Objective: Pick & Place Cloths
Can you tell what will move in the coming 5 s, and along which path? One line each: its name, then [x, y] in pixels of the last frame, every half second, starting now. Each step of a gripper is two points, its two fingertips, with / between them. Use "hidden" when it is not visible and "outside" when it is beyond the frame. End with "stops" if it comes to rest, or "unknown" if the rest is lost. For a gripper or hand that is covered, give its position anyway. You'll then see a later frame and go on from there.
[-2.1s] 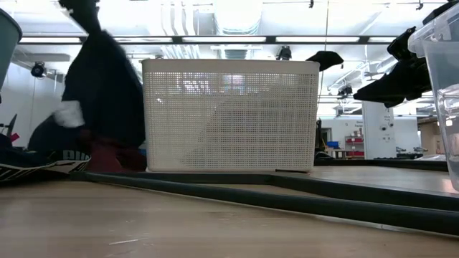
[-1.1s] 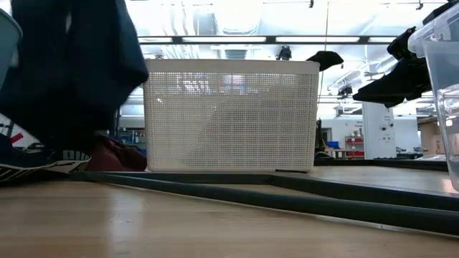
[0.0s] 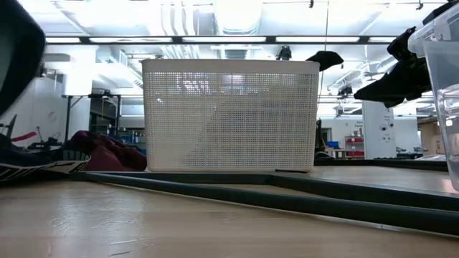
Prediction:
dark teal cloth with white tag: [13, 49] [12, 34] [16, 42] [8, 81] [5, 83] [4, 85] [4, 85] [4, 85] [4, 85] hidden hidden
navy underwear with logo waistband: [32, 161] [32, 161] [32, 161] [32, 161] [32, 161] [32, 161] [32, 161] [32, 161] [35, 146] [41, 111] [48, 75]

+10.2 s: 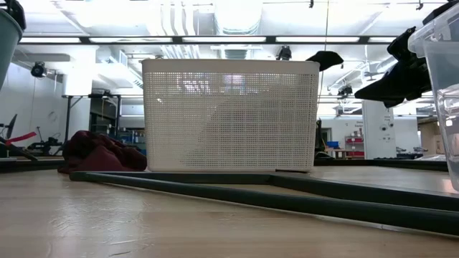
left gripper: outside [39, 0]/[30, 0] [70, 15]/[62, 0] [84, 22]/[75, 0] [85, 23]/[77, 0] [85, 21]/[77, 13] [85, 14]/[80, 15] [89, 68]/[93, 61] [88, 114]/[96, 106] [83, 150]/[93, 145] [76, 162]/[83, 159]

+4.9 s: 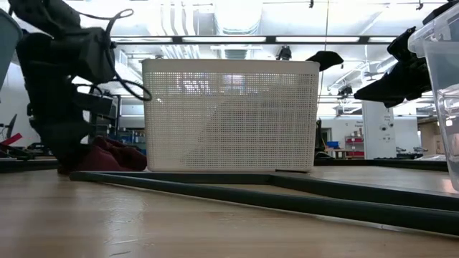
maroon cloth: [102, 156] [98, 147] [95, 138] [73, 68] [34, 29] hidden hidden hidden [4, 53] stops
teal plastic basket: [6, 47] [6, 47] [6, 47] [6, 47] [6, 47] [6, 47] [9, 57] [14, 73] [19, 90] [22, 97] [22, 97]
left gripper: [75, 167]/[82, 164] [80, 142]/[87, 138] [86, 116]/[93, 113] [66, 37]/[73, 34] outside outside outside outside outside outside outside

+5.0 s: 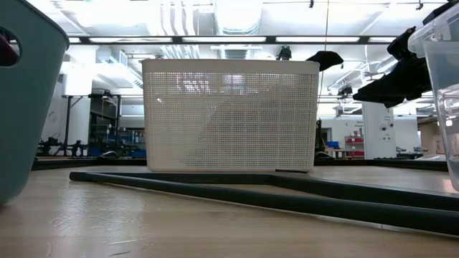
left gripper: outside outside [79, 23]/[68, 8] [78, 13]/[68, 1] [75, 14]/[74, 10] [75, 33]/[74, 29] stops

